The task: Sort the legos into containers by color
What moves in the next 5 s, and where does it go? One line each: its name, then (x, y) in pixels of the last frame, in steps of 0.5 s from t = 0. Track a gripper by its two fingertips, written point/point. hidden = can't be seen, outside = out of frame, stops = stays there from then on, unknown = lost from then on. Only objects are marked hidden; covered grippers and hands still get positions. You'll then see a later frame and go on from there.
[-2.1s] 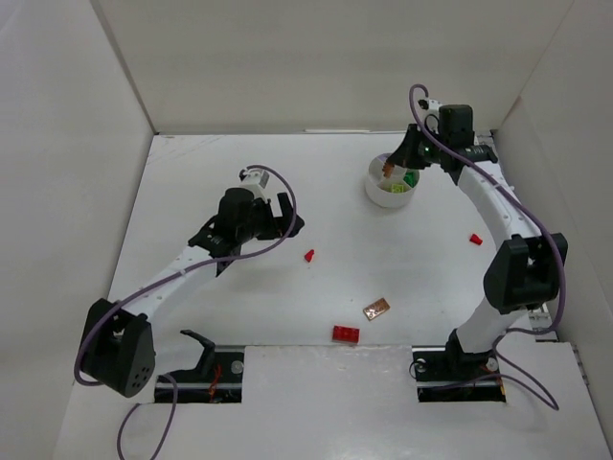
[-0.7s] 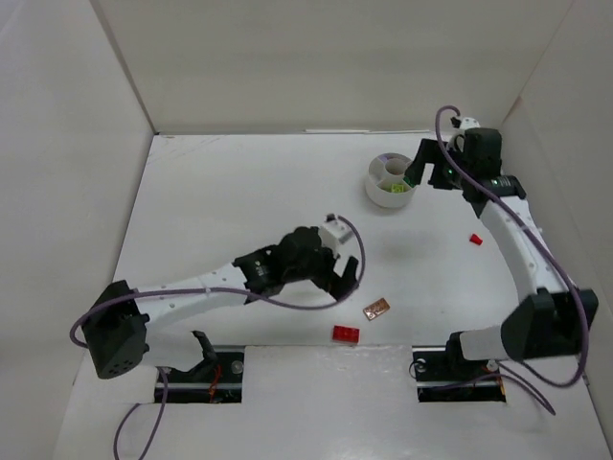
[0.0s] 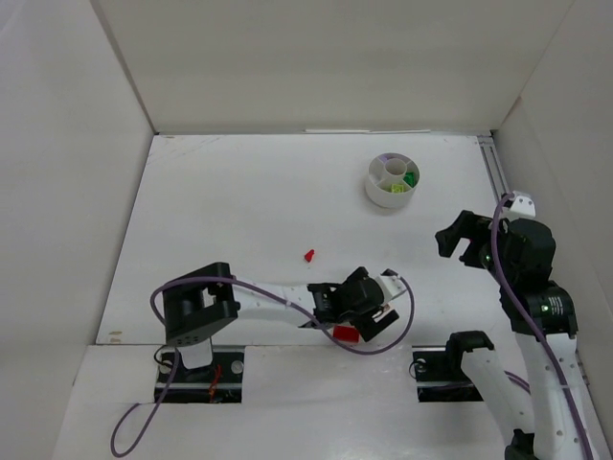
flat brown lego plate: (376, 309) hidden hidden hidden hidden hidden hidden (376, 210) (394, 160) (400, 165) (398, 169)
robot's left gripper: (359, 296)/(378, 325) (371, 303)/(379, 316) (366, 295)/(372, 302) (360, 273)/(367, 281) (359, 271)/(365, 279) (357, 264)/(364, 272) (344, 247)/(369, 270) (291, 207)/(323, 213) (282, 244)/(311, 240) (281, 238)/(311, 236) (284, 244)/(312, 244)
robot's right gripper: (438, 232)/(472, 239) (438, 235)/(472, 242) (433, 238)/(465, 244) (400, 264)/(421, 257) (373, 263)/(390, 255) (361, 259)/(372, 255) (352, 251)/(354, 250) (383, 198)/(386, 198) (398, 149)/(401, 149) (405, 155)/(409, 155) (393, 160)/(406, 160)

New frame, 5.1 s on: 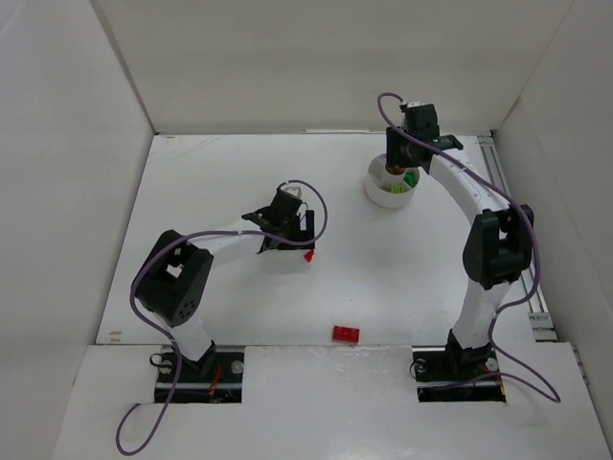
robot's left gripper: (285, 244)/(312, 245) (292, 249)/(315, 251) (312, 255)/(316, 256) (325, 231)/(330, 231) (372, 153)/(377, 153) (375, 167)/(380, 168) (366, 162)/(392, 167) (311, 165)/(347, 168) (260, 231)/(294, 227) (256, 238)/(288, 232) (254, 239)/(287, 232)
robot's right gripper: (390, 161)/(409, 160) (393, 181)/(418, 179) (406, 198)/(432, 198) (416, 213)/(442, 214) (425, 216)/(452, 218) (424, 217)/(451, 218) (421, 220)/(449, 220) (353, 279)/(373, 260) (340, 355)/(358, 331) (337, 346)/(354, 325) (337, 325)/(345, 317)

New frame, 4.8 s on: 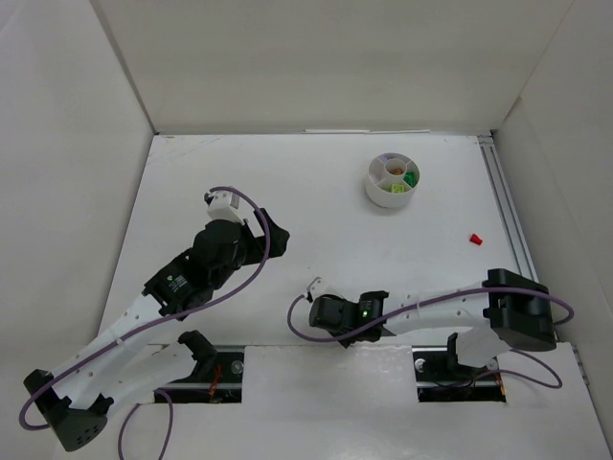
large red lego brick: hidden hidden hidden hidden (371, 155) (374, 172) stops
robot's left gripper: (254, 239)/(287, 233) (257, 239)/(290, 232) (265, 233)/(298, 224) (267, 220)/(300, 212) (261, 214)/(294, 205) (262, 213)/(295, 205) (269, 209)/(302, 202) (286, 208)/(318, 204) (290, 214)/(322, 208) (286, 210)/(319, 204) (288, 208)/(321, 203)
robot's right gripper: (341, 333)/(349, 324) (337, 277)/(347, 269) (371, 161)/(381, 156) (368, 163)/(376, 157) (370, 161)/(377, 155) (367, 165)/(378, 153) (393, 153)/(423, 146) (442, 213)/(470, 227) (466, 236)/(488, 250) (466, 235)/(485, 246) (472, 238)/(481, 243)

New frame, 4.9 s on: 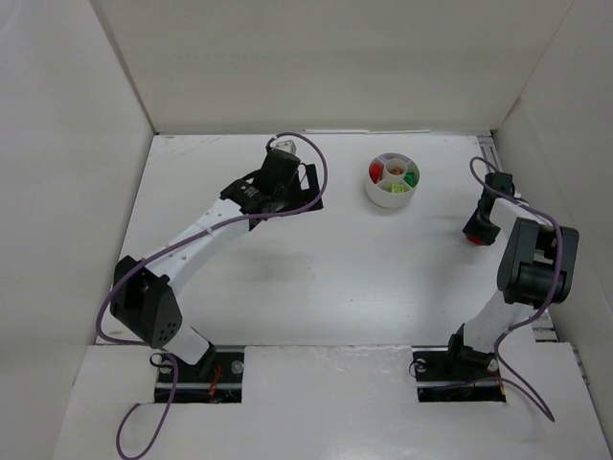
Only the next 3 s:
small red lego brick: (475, 239) hidden hidden hidden hidden (374, 175) (374, 175)
robot's left gripper: (288, 208)/(321, 203) (288, 206)/(321, 200) (263, 216)/(297, 209) (236, 217)/(269, 206) (236, 218)/(269, 206) (235, 217)/(268, 205) (221, 218)/(254, 204)
robot's right gripper: (472, 239)/(481, 244) (468, 233)/(477, 238) (391, 173)/(401, 171) (370, 173)/(380, 170) (372, 168)/(382, 165) (362, 169)/(389, 161) (434, 176)/(469, 181)

